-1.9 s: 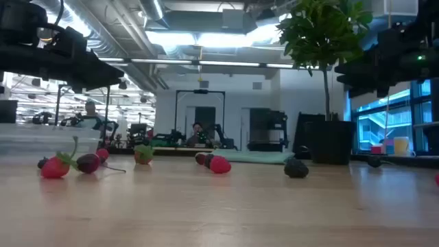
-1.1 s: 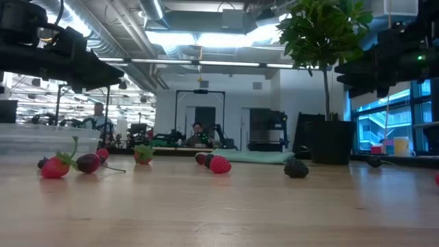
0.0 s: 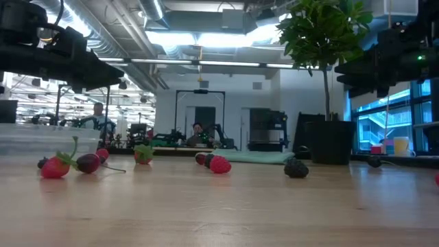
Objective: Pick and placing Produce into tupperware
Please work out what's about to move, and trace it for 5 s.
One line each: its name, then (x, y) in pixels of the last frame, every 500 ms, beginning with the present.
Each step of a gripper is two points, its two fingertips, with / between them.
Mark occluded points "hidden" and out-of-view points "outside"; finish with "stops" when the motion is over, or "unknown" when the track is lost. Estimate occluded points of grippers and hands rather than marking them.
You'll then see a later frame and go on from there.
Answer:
robot's left gripper: (121, 82)/(124, 76) (121, 82)/(124, 76) (121, 82)/(124, 76) (121, 82)/(124, 76) (122, 80)/(124, 74) (132, 80)/(132, 73) (143, 88)/(147, 81) (137, 98)/(143, 94) (125, 122)/(129, 121) (111, 139)/(113, 140) (107, 148)/(107, 150)

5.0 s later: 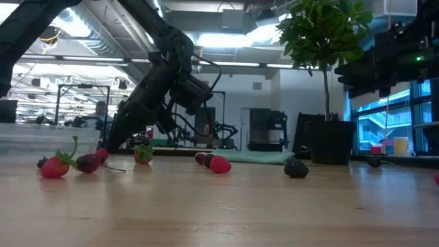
red raspberry: (102, 155) (100, 156) (100, 156) (100, 156) (105, 154) (130, 119) (122, 82) (68, 110) (46, 126) (45, 132) (45, 139)
robot's left gripper: (107, 148)/(107, 150) (95, 152)/(95, 156) (95, 155)/(95, 158) (94, 157)/(94, 159) (102, 155)/(101, 157) (125, 123)/(125, 124) (116, 89)/(117, 89) (56, 113)/(60, 113) (47, 142)/(51, 143) (45, 147)/(50, 148) (44, 147)/(50, 148)

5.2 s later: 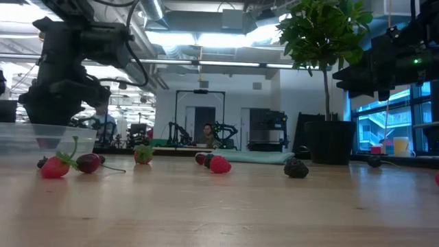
robot's left gripper: (44, 147)/(51, 148) (45, 147)/(52, 148) (61, 135)/(65, 134) (118, 111)/(115, 106) (108, 141)/(104, 140) (117, 148)/(112, 148) (115, 148)/(109, 148) (115, 148)/(108, 148) (107, 157)/(100, 159) (106, 157)/(98, 159) (96, 162)/(87, 164)

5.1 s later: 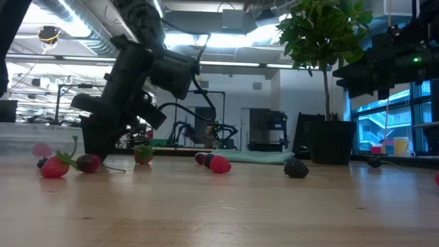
small dark berry: (97, 160) (97, 159) (106, 152) (108, 127) (79, 110) (54, 126) (52, 133) (51, 141) (53, 150) (33, 152) (27, 152)
robot's left gripper: (97, 163)/(89, 165) (98, 165)/(93, 166) (98, 164)/(95, 164) (114, 128)/(112, 128) (79, 99)/(79, 99) (50, 142)/(49, 142) (50, 143)/(50, 144) (51, 143)/(49, 144) (92, 114)/(83, 114) (96, 106)/(74, 103) (77, 128)/(52, 126)

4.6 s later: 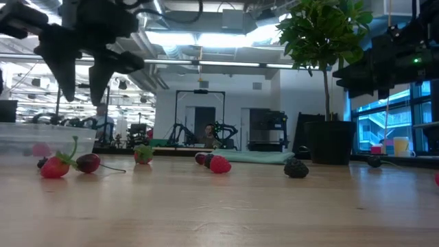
small dark berry: (44, 164) (44, 164) (44, 164) (44, 164) (44, 164) (44, 164) (45, 164) (57, 151) (56, 140) (42, 135) (30, 131)
robot's left gripper: (95, 106)/(72, 102) (72, 137)/(46, 135) (61, 154)/(34, 154) (50, 168)/(22, 168) (51, 171)/(23, 172) (49, 170)/(23, 171) (47, 171)/(36, 171) (63, 157)/(55, 157) (71, 114)/(65, 113) (63, 106)/(60, 107) (30, 139)/(29, 140)

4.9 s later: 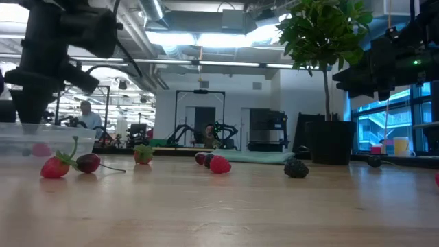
small dark berry: (30, 130) (31, 133) (31, 137) (32, 142) (33, 149) stops
dark red cherry with stem: (88, 163) (88, 163) (88, 163) (88, 163) (88, 163) (88, 163) (88, 163) (89, 163) (90, 163) (91, 155) (89, 102)
robot's left gripper: (30, 133)/(29, 134) (29, 140)/(28, 141) (30, 138)/(27, 141) (85, 115)/(82, 112) (117, 119)/(111, 113) (109, 131)/(99, 126) (100, 144)/(90, 143) (90, 165)/(80, 167) (87, 171)/(79, 173) (80, 166)/(74, 168) (91, 102)/(88, 101)

